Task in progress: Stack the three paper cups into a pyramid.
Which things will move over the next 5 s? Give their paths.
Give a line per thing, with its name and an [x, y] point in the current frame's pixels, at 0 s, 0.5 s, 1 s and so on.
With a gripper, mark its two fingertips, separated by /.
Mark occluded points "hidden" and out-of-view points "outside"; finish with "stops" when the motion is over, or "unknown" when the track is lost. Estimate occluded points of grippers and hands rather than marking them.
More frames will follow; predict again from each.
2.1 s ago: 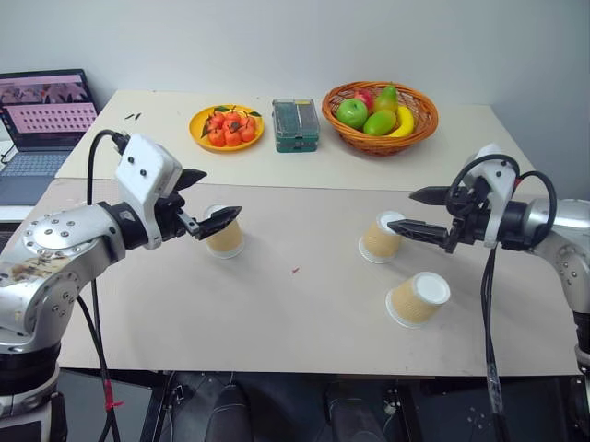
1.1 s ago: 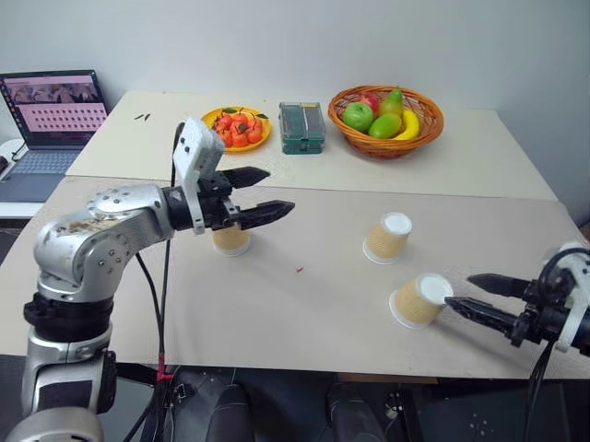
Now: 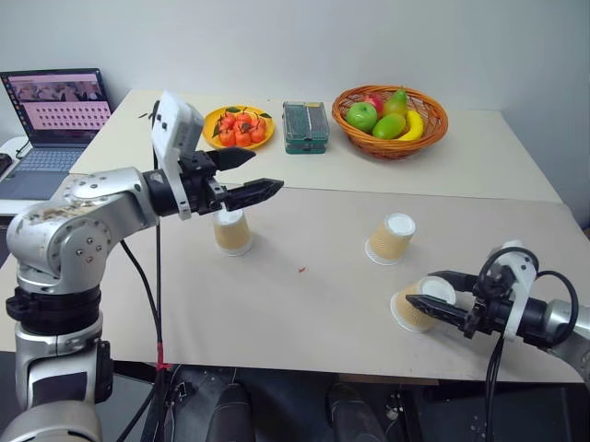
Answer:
tan paper cup: [421, 302] [421, 302] [385, 285] [340, 264] [304, 254] [296, 263] stops
tan paper cup: [386, 238] [386, 238] hidden hidden hidden hidden [386, 238] [386, 238] [386, 238] [386, 238] [373, 237]
left gripper: [255, 154]/[284, 182] [256, 151]/[285, 180] [247, 177]/[275, 208] [237, 208]/[263, 243] [233, 225]/[258, 262] [236, 216]/[263, 252] [239, 214]/[266, 249] [243, 215]/[268, 250] [248, 211]/[272, 247] [243, 212]/[267, 249] [240, 215]/[264, 252]
right gripper: [426, 275]/[406, 296] [430, 278]/[407, 297] [390, 258]/[368, 280] [341, 235]/[321, 261] [304, 224]/[284, 254] [295, 233]/[278, 265] [315, 206]/[298, 234] [386, 180]/[363, 202] [426, 209]/[403, 230] [398, 213]/[378, 236] [376, 208]/[358, 233]

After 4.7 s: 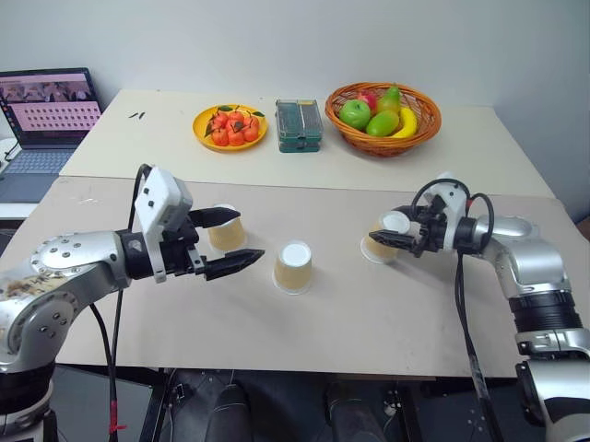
tan paper cup: [386, 238] [364, 236] [348, 256] [339, 269] [337, 275] stops
tan paper cup: [229, 230] [229, 230] [229, 230] [229, 230] [229, 230] [229, 230] [229, 230] [229, 230] [229, 230] [235, 225] [266, 202]
left gripper: [241, 214]/[265, 251] [239, 215]/[263, 253] [241, 214]/[265, 252] [242, 212]/[265, 250] [244, 209]/[268, 247] [222, 219]/[248, 253] [183, 236]/[216, 261] [182, 230]/[216, 250] [205, 211]/[237, 232] [225, 196]/[255, 216] [258, 170]/[283, 194]
right gripper: [389, 211]/[369, 234] [368, 206]/[350, 233] [348, 227]/[334, 254] [337, 241]/[325, 268] [325, 231]/[315, 262] [349, 184]/[336, 219] [375, 183]/[367, 220] [389, 197]/[385, 237] [398, 197]/[392, 239] [405, 199]/[396, 241] [410, 206]/[399, 247]

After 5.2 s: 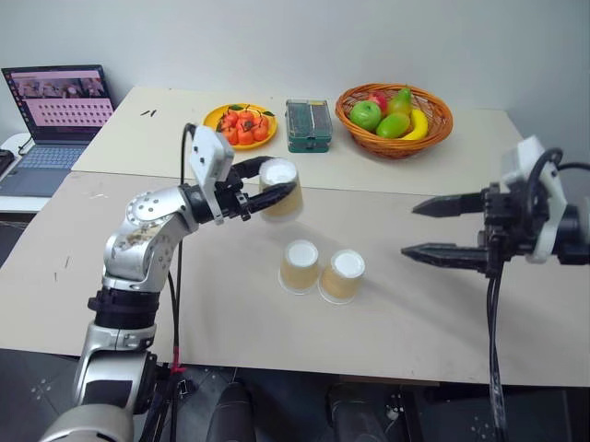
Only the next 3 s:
tan paper cup: [280, 191] [330, 203] [336, 231] [327, 240] stops
left gripper: [274, 158]/[296, 184] [333, 166]/[349, 197] [343, 194]/[356, 226] [337, 202]/[349, 235] [339, 195]/[353, 236] [315, 154]/[335, 190] [247, 71]/[281, 95]
right gripper: [412, 210]/[401, 250] [415, 224]/[398, 260] [413, 227]/[393, 261] [415, 223]/[393, 257] [416, 217]/[395, 252] stops

